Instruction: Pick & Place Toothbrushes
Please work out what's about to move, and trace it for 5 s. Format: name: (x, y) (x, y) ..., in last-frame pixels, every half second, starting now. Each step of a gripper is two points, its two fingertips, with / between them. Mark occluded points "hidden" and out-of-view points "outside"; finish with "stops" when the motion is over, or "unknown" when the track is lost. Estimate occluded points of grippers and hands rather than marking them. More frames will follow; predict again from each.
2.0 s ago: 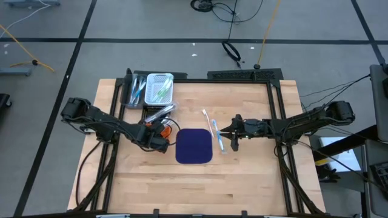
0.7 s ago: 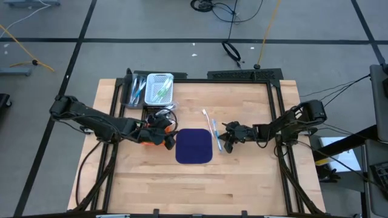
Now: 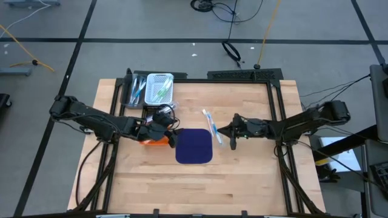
blue toothbrush in clear wrapper: (215, 128) (215, 124) (213, 125) (213, 125) (209, 123) (201, 120) (178, 109) (145, 92) (137, 91) stops
robot's left gripper: (177, 121)/(183, 128) (187, 116)/(192, 124) (205, 116)/(209, 124) (210, 116)/(212, 123) (211, 118)/(211, 118) (210, 119)/(210, 120) (181, 104)/(181, 104) (143, 85)/(143, 85) (130, 80)/(130, 80) (130, 81)/(130, 81) (132, 84)/(132, 84)

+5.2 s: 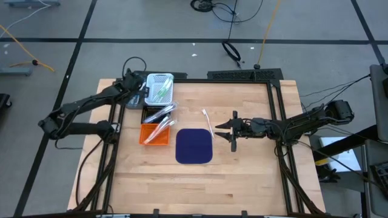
orange and white toothbrush in clear wrapper: (209, 124) (209, 124) (209, 124) (209, 123) (209, 123) (210, 122) (208, 121) (204, 119) (200, 117) stops
robot's left gripper: (135, 86)/(135, 86) (136, 86)/(140, 86) (153, 90)/(158, 92) (167, 97)/(171, 101) (168, 100)/(173, 104) (169, 101)/(173, 105) (169, 101)/(173, 105) (172, 104)/(176, 109) (185, 113)/(187, 120) (197, 116)/(198, 123) (198, 119)/(198, 119)
robot's right gripper: (215, 132)/(215, 127) (215, 132)/(215, 127) (216, 128)/(218, 124) (210, 129)/(212, 125) (207, 128)/(209, 124) (209, 125)/(211, 122) (212, 126)/(214, 124) (209, 121)/(209, 121) (206, 118)/(206, 118) (205, 122)/(205, 122) (206, 123)/(206, 123)

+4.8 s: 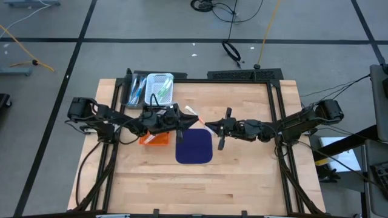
orange and white toothbrush in clear wrapper: (200, 120) (200, 119) (200, 118) (195, 120) (180, 119) (165, 118) (158, 121) (157, 127) (158, 130) stops
robot's left gripper: (198, 117)/(199, 120) (198, 118)/(199, 121) (198, 117)/(199, 122) (198, 116)/(198, 118) (197, 117)/(197, 117) (168, 114)/(168, 114) (156, 119)/(156, 119) (157, 123)/(157, 124) (157, 123)/(159, 127) (159, 109)/(163, 116) (155, 114)/(157, 119)
robot's right gripper: (205, 124)/(205, 124) (206, 122)/(206, 122) (206, 122)/(206, 122) (205, 125)/(205, 124) (206, 124)/(207, 122) (207, 127)/(209, 121) (208, 127)/(210, 121) (208, 127)/(210, 122) (208, 128)/(210, 122) (222, 125)/(223, 120) (239, 120)/(240, 116)

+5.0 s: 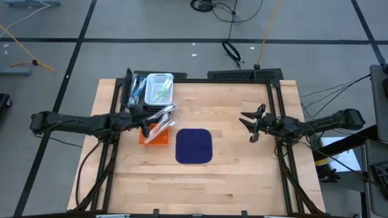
robot's right gripper: (239, 120)/(240, 116) (240, 120)/(242, 115) (241, 120)/(243, 115) (252, 113)/(253, 108) (259, 106)/(260, 101) stops

